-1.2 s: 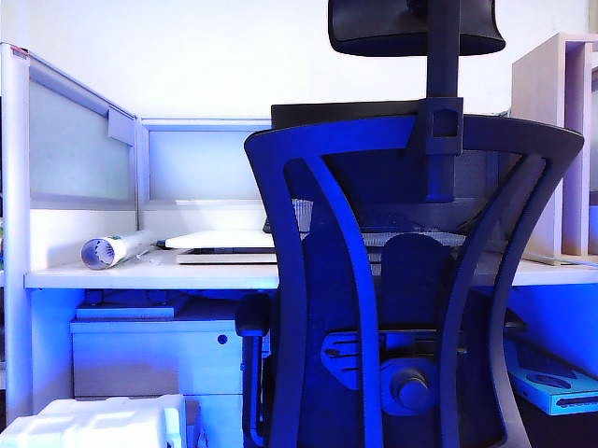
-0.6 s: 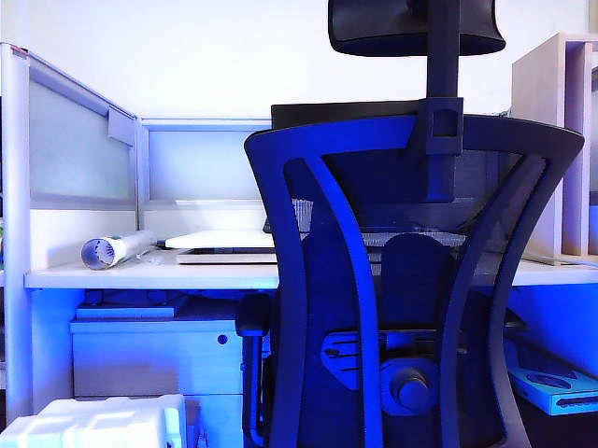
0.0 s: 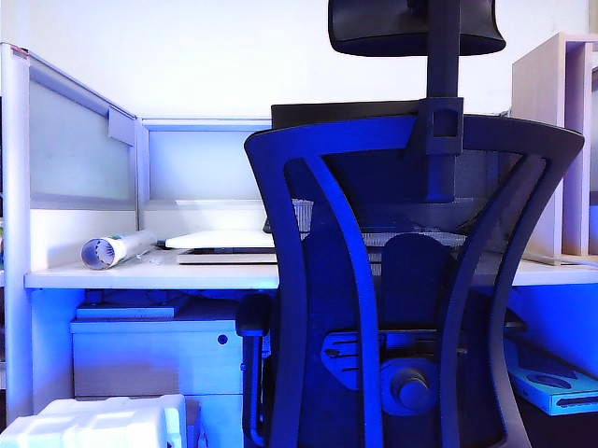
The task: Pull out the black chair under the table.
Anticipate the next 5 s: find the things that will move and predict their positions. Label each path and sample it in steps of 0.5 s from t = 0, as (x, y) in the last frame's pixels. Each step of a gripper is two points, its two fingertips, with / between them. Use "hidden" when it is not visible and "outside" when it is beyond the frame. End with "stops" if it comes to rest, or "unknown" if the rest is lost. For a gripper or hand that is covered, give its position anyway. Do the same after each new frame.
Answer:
black mesh office chair: (404, 266) (404, 266) (404, 266) (404, 266) (404, 266) (405, 266) (416, 264) (429, 261) (438, 257) (441, 248) (441, 247)
black robot gripper: outside outside outside outside (417, 30)/(463, 55) (419, 41)/(463, 52) (433, 25)/(483, 31) outside outside outside outside

